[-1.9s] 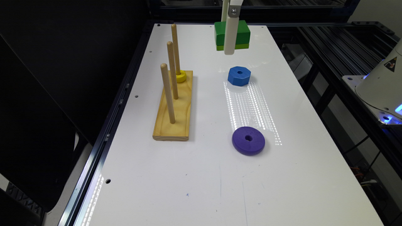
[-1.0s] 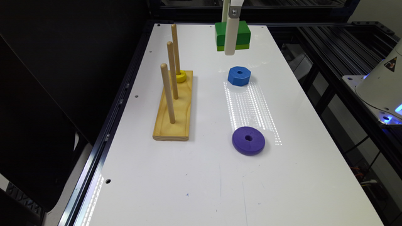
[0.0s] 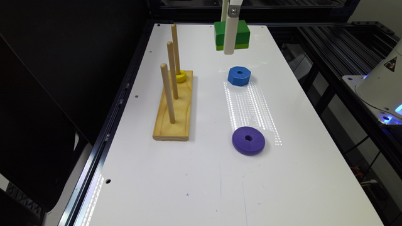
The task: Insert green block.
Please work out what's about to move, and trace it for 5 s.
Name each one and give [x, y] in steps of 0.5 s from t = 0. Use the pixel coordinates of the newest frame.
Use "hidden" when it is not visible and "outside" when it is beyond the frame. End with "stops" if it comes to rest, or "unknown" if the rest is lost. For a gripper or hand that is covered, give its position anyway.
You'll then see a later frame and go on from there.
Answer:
green block: [232, 35] [229, 35] [226, 35] [217, 37] [211, 37] [197, 39] [177, 41] [165, 44] [165, 47] [165, 49] [165, 53]
gripper: [223, 35] [222, 35] [218, 35] [207, 37] [206, 37] [191, 39] [175, 40] [160, 42] [160, 46] [161, 49] [161, 53]

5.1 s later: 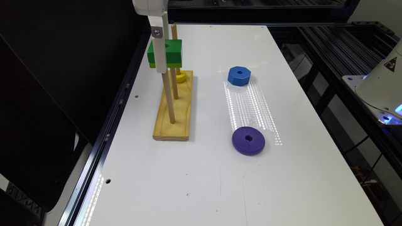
green block: [165, 53] [165, 55] [165, 57] [163, 58] [160, 59] [160, 59] [160, 59] [161, 59] [162, 60] [162, 61] [163, 67]
gripper: [161, 53] [161, 53] [161, 55] [160, 58] [156, 58] [156, 59] [157, 59] [157, 59] [158, 60] [158, 60] [160, 68]

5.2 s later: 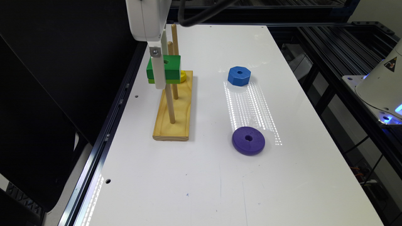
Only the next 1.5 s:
green block: [164, 69] [165, 73] [165, 79] [166, 83]
gripper: [160, 68] [160, 73] [161, 83] [161, 83]

